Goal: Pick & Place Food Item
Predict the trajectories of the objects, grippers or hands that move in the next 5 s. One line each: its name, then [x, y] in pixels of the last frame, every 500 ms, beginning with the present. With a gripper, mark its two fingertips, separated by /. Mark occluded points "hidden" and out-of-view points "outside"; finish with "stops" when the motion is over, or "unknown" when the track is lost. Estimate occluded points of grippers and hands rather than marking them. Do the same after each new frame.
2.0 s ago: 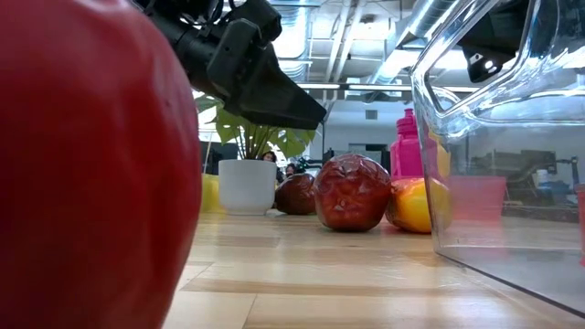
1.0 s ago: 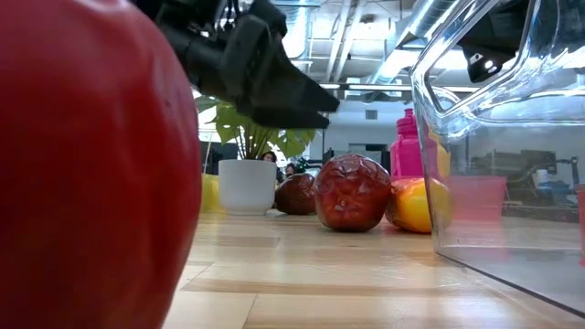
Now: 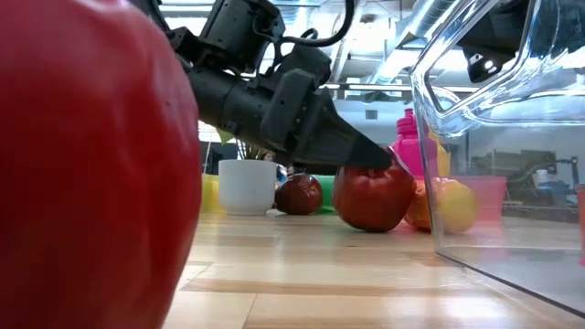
large red apple: [374, 192] [363, 184] [345, 150] [297, 92] [205, 105] hidden hidden hidden hidden hidden hidden
robot's left gripper: [360, 190]/[373, 186] [359, 191]/[371, 187] [345, 145]/[352, 129] [307, 87]/[308, 50] [215, 105]/[217, 70] [166, 96]/[181, 91] [145, 109]/[170, 118] [149, 133]/[178, 142] [145, 136]/[178, 145] [145, 135]/[178, 144] [157, 114]/[187, 111]

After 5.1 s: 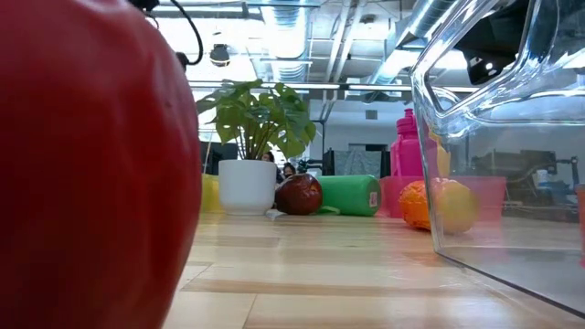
robot's left gripper: [161, 111]/[189, 106] [177, 91]/[196, 82] [195, 75]/[203, 61] [214, 72]/[215, 62] [216, 86]/[218, 80] stops
robot's right gripper: [454, 41]/[453, 42] [454, 41]/[453, 42] [433, 25]/[433, 26] [400, 58]/[400, 58] [386, 74]/[386, 74] [383, 52]/[383, 52] [383, 48]/[383, 48] [373, 39]/[373, 39] [330, 77]/[330, 77] [311, 123]/[311, 123] [322, 156]/[322, 156]

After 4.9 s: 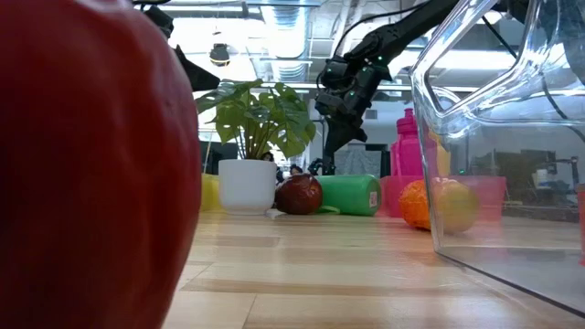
yellow-red mango: [448, 206] [448, 206] [448, 206] [448, 206] [448, 206] [448, 206] [459, 207] [476, 208] stops
orange: [424, 205] [424, 205] [424, 205] [424, 205] [424, 205] [424, 205] [432, 205] [445, 206] stops
green plastic bottle: [342, 195] [342, 195] [342, 195] [340, 194] [342, 194] [345, 194] [364, 194] [378, 195] stops
robot's right gripper: [324, 153]/[324, 153] [312, 159]/[312, 159] [322, 173]/[322, 173] [342, 181]/[342, 181] [335, 175]/[335, 175] [312, 172]/[312, 172] [346, 180]/[346, 180] [353, 168]/[353, 168] [324, 159]/[325, 160] [311, 168]/[322, 174] [312, 191]/[324, 197]

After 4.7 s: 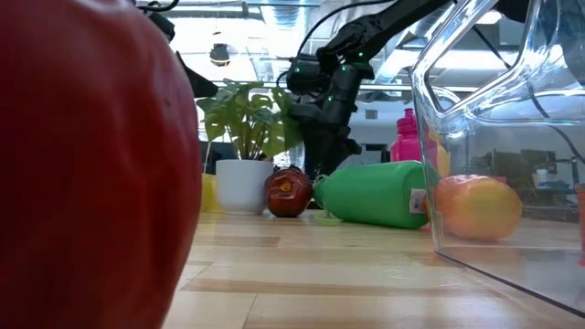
yellow-red mango: [478, 208] [478, 208] [479, 208] [479, 207] [479, 207] [479, 207] [479, 207] [498, 208] [511, 208] stops
green plastic bottle: [377, 195] [379, 194] [382, 194] [383, 194] [386, 194] [387, 194] [388, 194] [397, 193] [405, 193] [408, 193] [414, 193]
robot's right gripper: [306, 173]/[318, 179] [312, 190]/[324, 196] [312, 188]/[326, 196] [310, 187]/[325, 197] [294, 162]/[306, 174] [300, 171]/[312, 179] [300, 182]/[312, 189] [297, 190]/[311, 197] [307, 197]/[322, 204] [310, 196]/[325, 205] [317, 199]/[324, 203]

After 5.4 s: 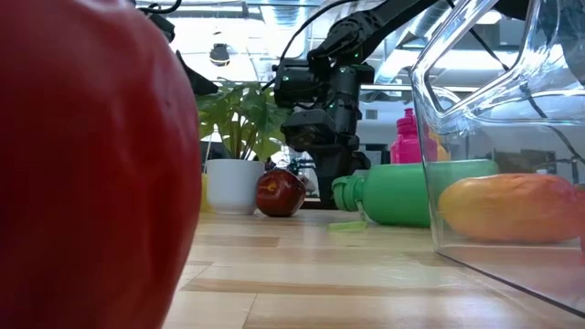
green plastic bottle: [419, 193] [404, 156] [407, 116] [443, 95] [465, 105] [470, 130] [465, 139] [461, 147] [461, 153] [460, 158] [460, 160]
robot's right gripper: [324, 200]/[327, 202] [316, 148]/[318, 150] [337, 84]/[339, 85] [384, 68]/[386, 68] [416, 60]/[419, 60] [449, 68]/[452, 68] [449, 69]/[451, 68] [454, 88]/[457, 88] [454, 101]/[457, 101] [446, 101]/[459, 101] [432, 65]/[451, 64]

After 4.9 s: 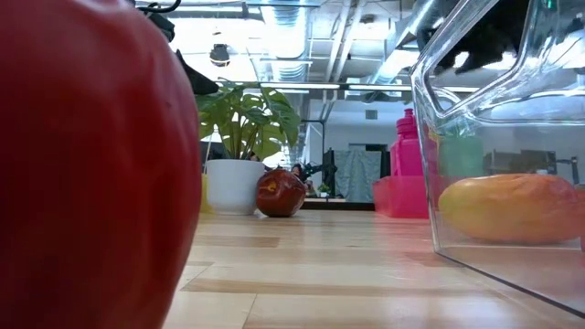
plant in white pot: [239, 148] [239, 148] [239, 148] [239, 148] [239, 148] [239, 148] [239, 148] [243, 149] [250, 152] stops
robot's left gripper: [215, 89]/[216, 86] [215, 89]/[216, 86] [214, 90]/[216, 87] [214, 91]/[216, 88] [210, 99]/[209, 93] [202, 150]/[201, 145] [216, 175]/[217, 172] [224, 181]/[227, 180] [230, 179]/[235, 179] [234, 180]/[239, 181] [251, 148]/[255, 147]
robot's right gripper: [436, 75]/[456, 74] [421, 40]/[435, 38] [408, 56]/[417, 56] [386, 72]/[391, 72] [370, 102]/[371, 101] [348, 98]/[348, 98] [347, 98]/[347, 99] [347, 99]/[347, 99] [347, 99]/[347, 99] [347, 99]/[347, 99] [352, 103]/[352, 103]

